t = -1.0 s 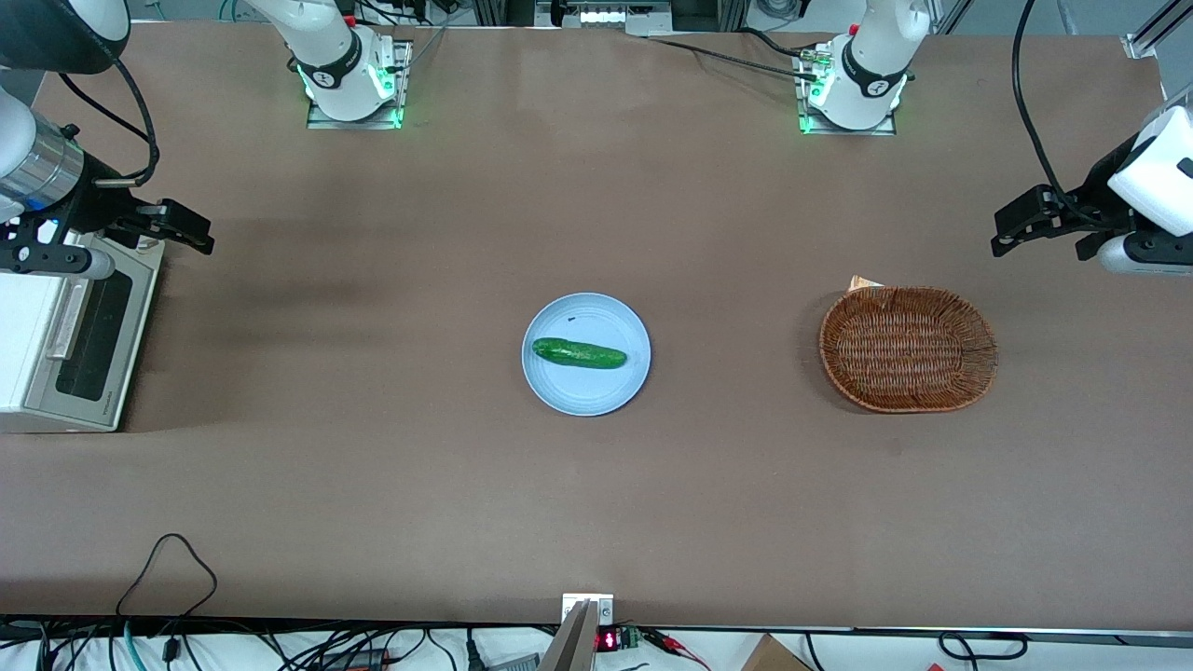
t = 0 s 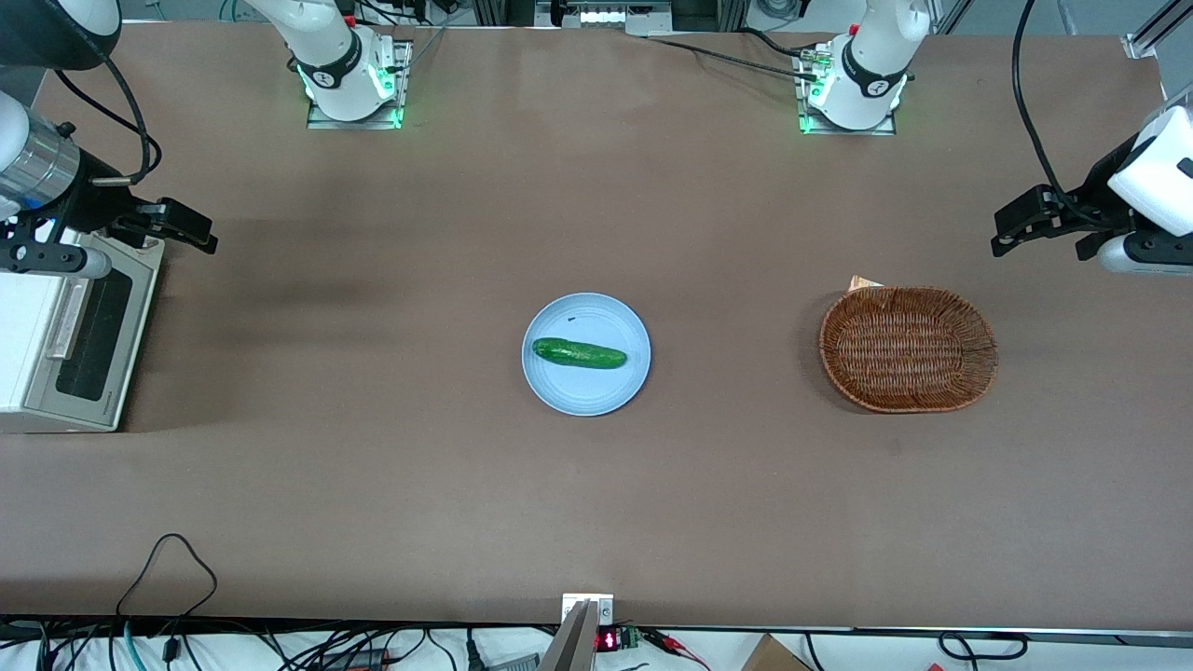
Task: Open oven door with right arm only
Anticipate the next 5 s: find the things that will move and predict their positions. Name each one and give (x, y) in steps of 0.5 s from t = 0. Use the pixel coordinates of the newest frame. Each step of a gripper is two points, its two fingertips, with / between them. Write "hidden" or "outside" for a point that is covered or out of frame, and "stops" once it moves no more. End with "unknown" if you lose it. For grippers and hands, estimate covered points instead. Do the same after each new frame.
left gripper: (214, 250)/(212, 233) (214, 250)/(212, 233) (214, 250)/(212, 233) (205, 246)/(204, 231) (196, 242)/(194, 229) (168, 218)/(170, 207) (126, 278)/(130, 265) (97, 325)/(100, 310) (83, 336)/(87, 321) (74, 330)/(77, 315) (70, 328)/(74, 313)

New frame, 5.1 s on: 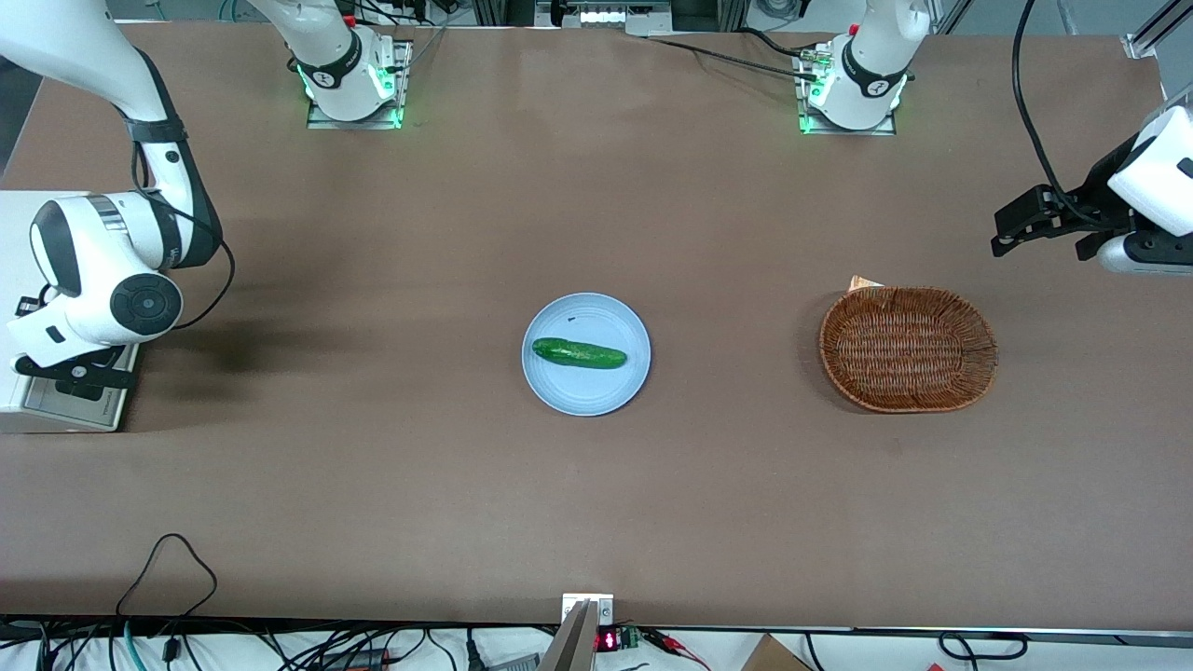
oven door with glass window: (93, 337) (100, 337) (122, 336) (146, 338) (164, 343) (177, 347) stops
left gripper: (69, 328)/(73, 313) (83, 328)/(86, 313) (127, 329)/(131, 314) (174, 336)/(177, 321) (203, 347)/(207, 332) (226, 357)/(230, 342) (237, 361)/(241, 346) (223, 353)/(226, 338) (218, 317)/(219, 303) (212, 281)/(212, 267) (212, 253)/(209, 239)

